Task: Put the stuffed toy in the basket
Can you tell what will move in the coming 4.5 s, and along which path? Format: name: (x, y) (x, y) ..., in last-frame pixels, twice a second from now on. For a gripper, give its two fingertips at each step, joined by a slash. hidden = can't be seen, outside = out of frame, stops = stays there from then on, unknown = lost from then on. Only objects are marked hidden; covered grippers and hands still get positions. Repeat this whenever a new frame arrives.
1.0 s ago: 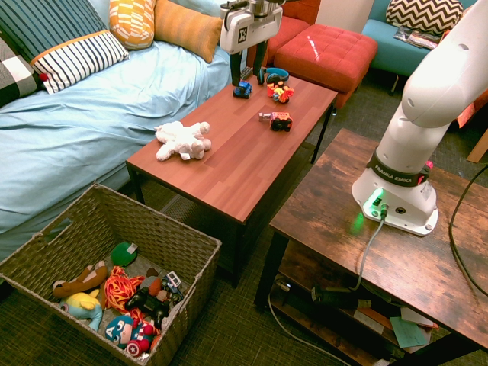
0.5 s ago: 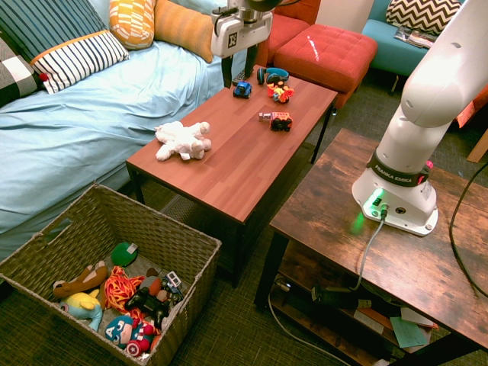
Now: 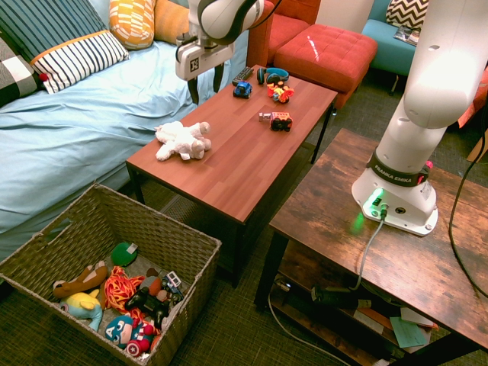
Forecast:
white stuffed animal: (183, 141) (183, 141) (183, 141) (183, 141) (185, 141) (181, 140) (159, 151) (135, 204) (131, 224) (135, 252)
gripper: (215, 91)/(197, 102) (195, 115)/(177, 126) (188, 126)/(171, 137) (188, 131)/(171, 142) (188, 134)/(177, 142) (180, 134)/(176, 137) (153, 151)/(150, 153) (130, 201)/(128, 205) (124, 216)/(122, 219) (121, 215)/(118, 219)

